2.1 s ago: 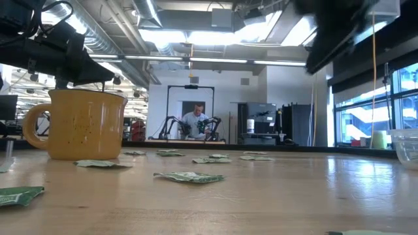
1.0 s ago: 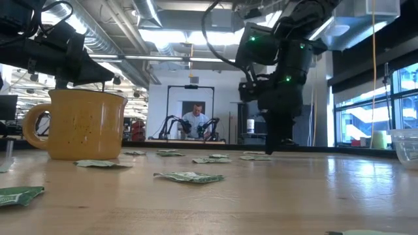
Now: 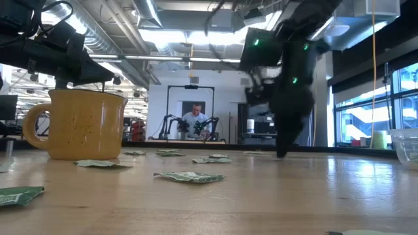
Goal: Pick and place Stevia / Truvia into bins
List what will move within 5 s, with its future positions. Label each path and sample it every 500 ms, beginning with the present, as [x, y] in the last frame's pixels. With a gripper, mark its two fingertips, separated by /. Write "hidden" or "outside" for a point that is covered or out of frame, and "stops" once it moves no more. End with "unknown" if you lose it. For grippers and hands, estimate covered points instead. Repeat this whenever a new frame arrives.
green sweetener packet: [255, 153] [255, 153] [255, 153] [255, 153] [255, 153] [255, 153] [255, 153] [255, 153] [255, 153] [257, 153] [267, 137]
robot's right gripper: [278, 151]/[278, 151] [391, 86]/[391, 86] outside outside [408, 75]/[402, 85] [330, 11]/[321, 23] [261, 81]/[263, 84] [255, 110]/[257, 111] [257, 140]/[259, 140] [259, 148]/[261, 148] [262, 155]/[264, 155]

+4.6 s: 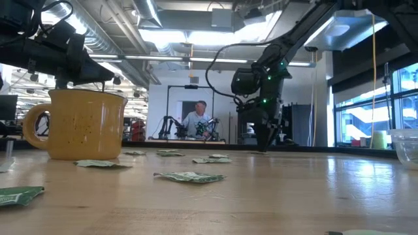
green sweetener packet: [258, 153] [269, 133] [281, 113] [287, 101] hidden hidden hidden hidden hidden hidden hidden
green sweetener packet: [3, 166] [3, 166] [3, 166] [3, 166] [3, 166] [3, 166] [3, 166] [3, 166] [3, 166] [3, 166] [13, 158]
robot's left gripper: [112, 78]/[114, 76] [112, 78]/[114, 76] [112, 78]/[114, 76] [112, 79]/[114, 77] [112, 79]/[114, 77] [112, 79]/[114, 77] [118, 56]/[118, 55] [110, 31]/[98, 24] [93, 35]/[74, 27] [2, 124]/outside [1, 164]/outside
robot's right gripper: [260, 150]/[262, 150] [263, 155]/[264, 155] [269, 143]/[269, 143] [333, 69]/[333, 69] outside outside [401, 103]/[403, 106] [346, 68]/[345, 75] stops

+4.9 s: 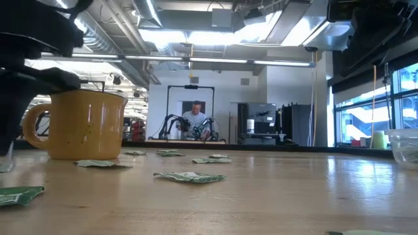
green sweetener packet: [3, 166] [55, 124] [108, 82] [160, 39] hidden hidden hidden hidden [221, 3] [322, 48] [391, 96]
robot's left gripper: outside outside outside [177, 34]/[177, 34] [214, 13]/[214, 13] outside outside outside outside [195, 42]/[197, 40] [195, 72]/[195, 69]
robot's right gripper: [346, 68]/[344, 75] [347, 68]/[344, 75] [342, 62]/[338, 69] [304, 2]/[294, 10] [244, 18]/[244, 21] [227, 10]/[229, 16] outside/[225, 4] outside [227, 0]/[227, 1] [338, 63]/[338, 63] outside

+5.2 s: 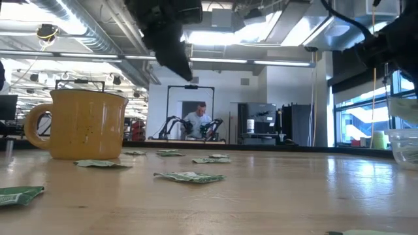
green sweetener packet: [405, 110] [414, 126] [415, 147] stops
green sweetener packet: [101, 164] [101, 164] [101, 164] [101, 164] [103, 161] [112, 151] [207, 86] [227, 69] [237, 61] [248, 62] [260, 69]
robot's left gripper: [189, 81]/[189, 78] [157, 116]/[149, 114] [126, 137]/[115, 137] [111, 168]/[99, 171] [108, 171]/[102, 172] [119, 156]/[118, 156] [213, 86]/[213, 86] [232, 70]/[232, 70] [241, 60]/[241, 60] [246, 55]/[246, 56] [246, 55]/[246, 55]
robot's right gripper: outside outside outside outside outside [326, 29]/[319, 41] [289, 45]/[285, 54] [260, 62]/[260, 67] [251, 48]/[251, 53] stops

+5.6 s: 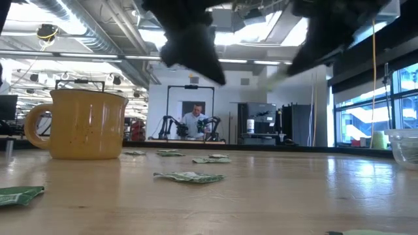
green sweetener packet: [275, 78] [388, 91] [407, 131] [408, 144] [408, 144] [408, 144] [408, 144] [408, 145] stops
green sweetener packet: [14, 196] [14, 196] [14, 196] [14, 196] [14, 196] [10, 199] [9, 200] [19, 185] [34, 160] [63, 131] [140, 94]
robot's left gripper: [222, 79]/[223, 85] [167, 115]/[158, 113] [101, 94]/[81, 81] [81, 109]/[56, 95] [62, 161]/[28, 159] [31, 212]/outside [24, 224]/[13, 227] [34, 223]/[4, 232] [28, 223]/[27, 224] [120, 120]/[120, 120] [222, 45]/[222, 45]
robot's right gripper: [291, 73]/[291, 73] [416, 83]/[416, 83] outside outside outside outside outside outside outside [392, 70]/[389, 75] [305, 28]/[303, 31]

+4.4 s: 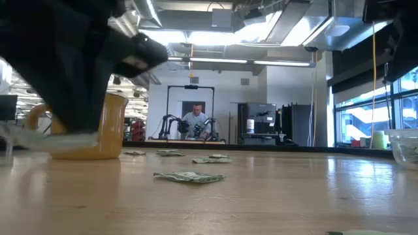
green sweetener packet: [47, 139] [125, 101] [202, 63] [235, 49] [235, 46] [234, 45] [239, 49] [278, 65] [386, 86] [411, 124] [410, 140]
robot's left gripper: [96, 141]/[95, 141] [213, 51]/[213, 51] [239, 36]/[239, 37] [238, 44]/[238, 44] [241, 37]/[241, 37] [242, 34]/[242, 34] [243, 32]/[243, 33] [224, 36]/[227, 39] [201, 73]/[201, 73] [198, 79]/[197, 77] [190, 90]/[188, 89]
robot's right gripper: [395, 77]/[393, 81] [322, 28]/[319, 32] [270, 61]/[271, 62] [249, 56]/[253, 59] [239, 36]/[244, 43] [238, 38]/[242, 43] [240, 41]/[240, 41] [280, 59]/[281, 59] [417, 77]/[417, 77] outside outside

